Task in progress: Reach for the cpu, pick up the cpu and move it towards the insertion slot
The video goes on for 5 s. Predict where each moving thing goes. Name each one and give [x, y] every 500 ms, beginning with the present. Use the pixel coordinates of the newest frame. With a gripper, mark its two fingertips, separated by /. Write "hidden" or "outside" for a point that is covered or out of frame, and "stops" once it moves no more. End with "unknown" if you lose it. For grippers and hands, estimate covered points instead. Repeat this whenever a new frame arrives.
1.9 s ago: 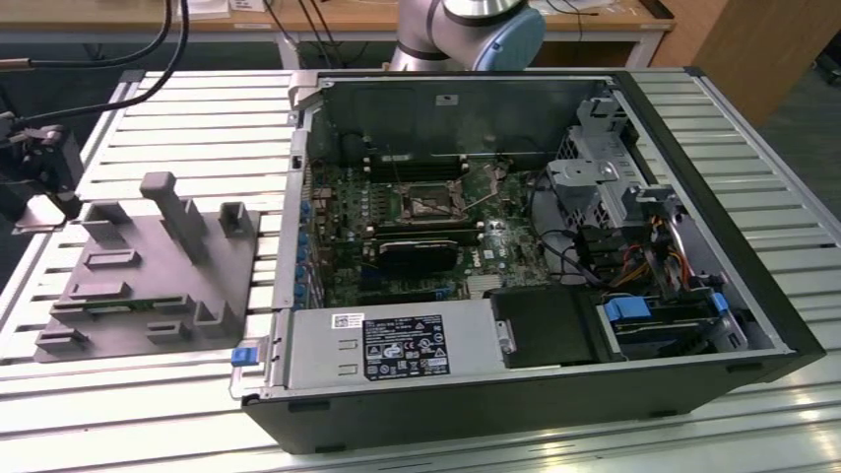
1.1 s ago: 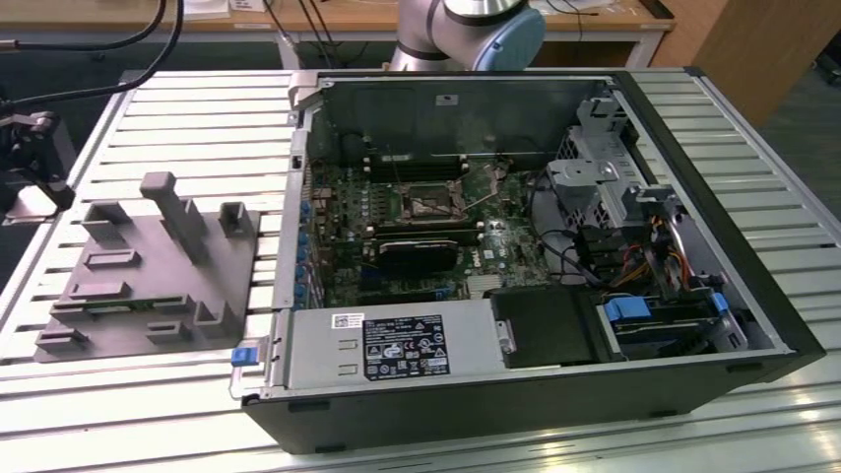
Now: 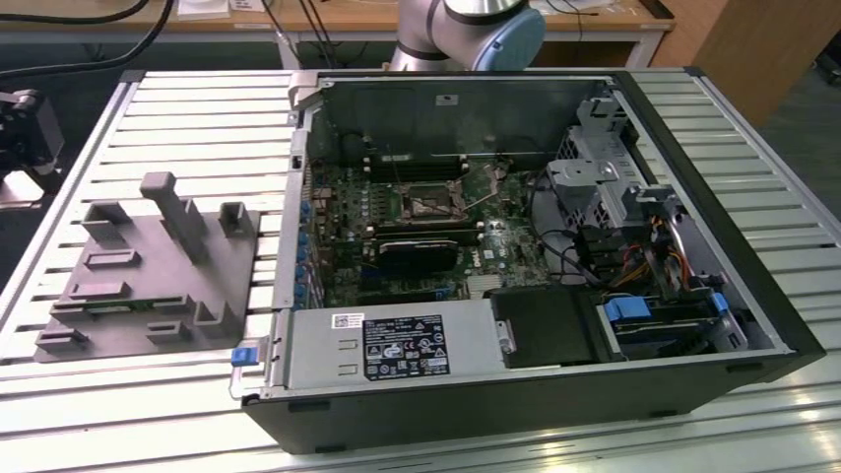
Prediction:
square silver CPU: [17, 189] [12, 184] [7, 176] [3, 168] [1, 163] [0, 158] [0, 156] [1, 154] [4, 152] [13, 152] [21, 152]
gripper: [65, 190]/[16, 192] [60, 183]/[9, 186] [54, 176]/[3, 179] [49, 169]/outside [43, 162]/outside [37, 155]/outside [36, 154]/outside [39, 153]/outside [48, 153]/outside [60, 153]/[6, 155] [70, 152]/[17, 155]

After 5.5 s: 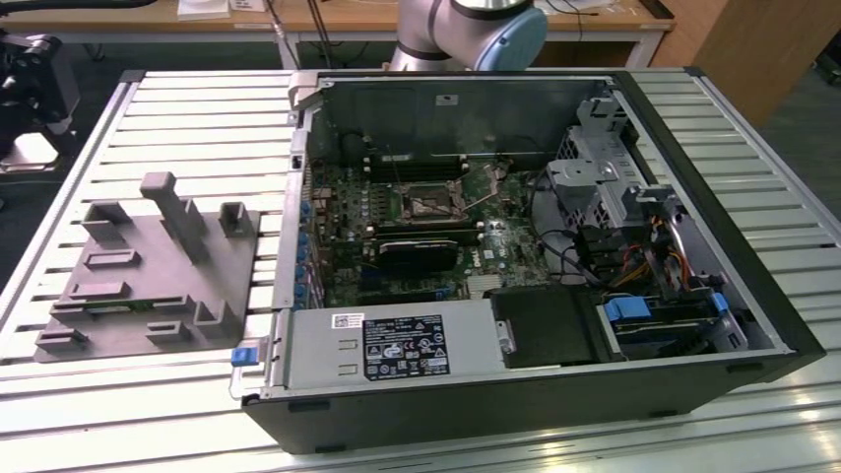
square silver CPU: [30, 151] [42, 150] [53, 150] [65, 150] [78, 149] [91, 148] [108, 147] [120, 147] [132, 146] [145, 146] [157, 145]
gripper: [81, 152]/[27, 155] [91, 152]/[38, 154] [102, 151]/[49, 154] [113, 151]/[60, 154] [125, 150]/[73, 153] [138, 150]/[87, 153] [151, 150]/[100, 152] [164, 149]/[113, 152] [177, 149]/[126, 151] [188, 148]/[138, 151] [199, 148]/[149, 150]

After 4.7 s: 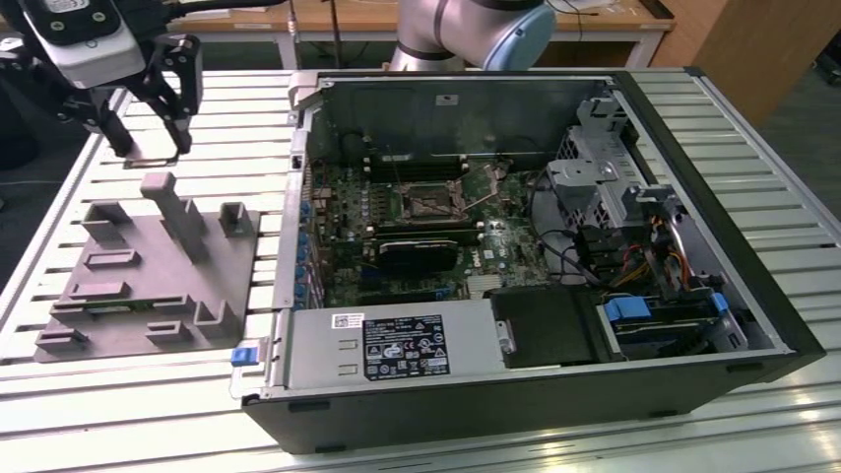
square silver CPU: [151, 146] [161, 145] [174, 145] [188, 145] [204, 144] [220, 144] [236, 143] [254, 142] [271, 142] [288, 142] [304, 141]
gripper: [193, 148]/[143, 151] [204, 148]/[154, 150] [216, 147]/[166, 150] [230, 147]/[180, 149] [243, 146]/[194, 149] [257, 146]/[209, 148] [274, 145]/[226, 148] [291, 145]/[243, 147] [307, 144]/[260, 147] [322, 144]/[275, 146] [336, 143]/[289, 146]

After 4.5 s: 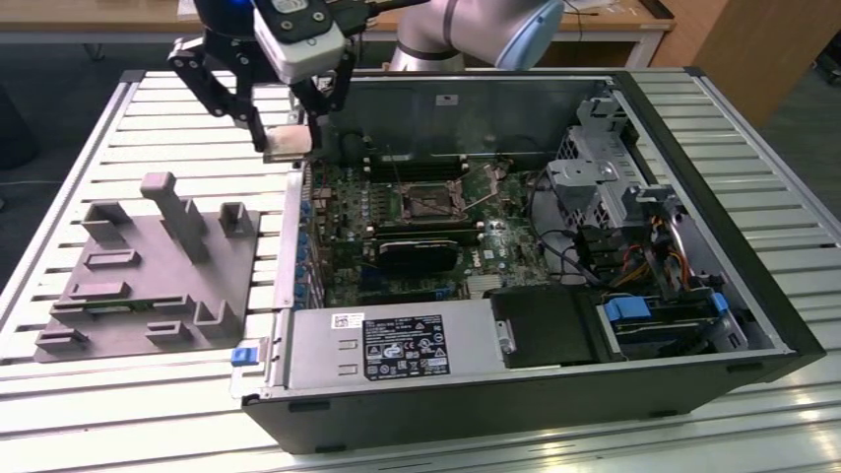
square silver CPU: [288, 142] [304, 141] [319, 141] [337, 140] [354, 139] [371, 138] [388, 138] [404, 137] [418, 136] [430, 135] [436, 133]
gripper: [322, 144]/[275, 146] [336, 143]/[289, 146] [351, 143]/[305, 145] [367, 142]/[321, 144] [383, 141]/[338, 144] [400, 141]/[355, 143] [416, 140]/[371, 143] [432, 140]/[387, 142] [445, 139]/[401, 141] [456, 138]/[413, 140] [463, 135]/[420, 138]

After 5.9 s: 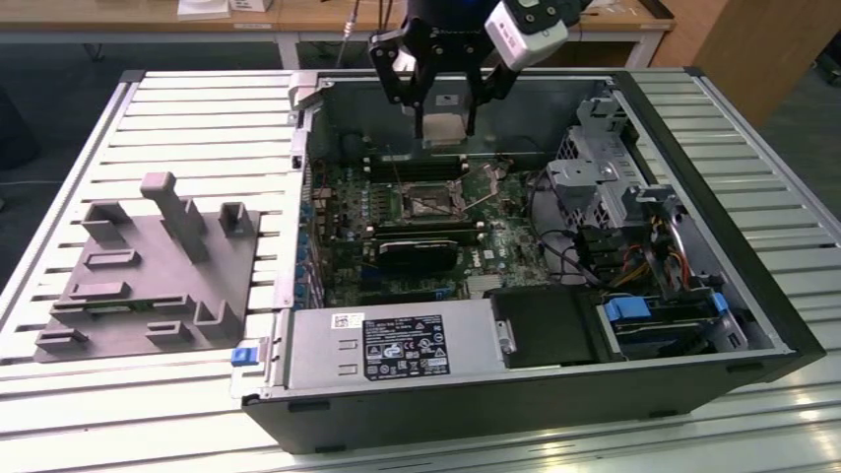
square silver CPU: [444, 129] [445, 126] [446, 124] [447, 122] [446, 121] [445, 119] [445, 117] [444, 116] [446, 114] stops
gripper: [468, 131]/[426, 133] [469, 128]/[428, 131] [469, 125]/[428, 128] [470, 124]/[430, 126] [469, 123]/[429, 125] [468, 123]/[428, 125] [467, 122]/[428, 123] [467, 119]/[429, 120] [471, 117]/[433, 118] stops

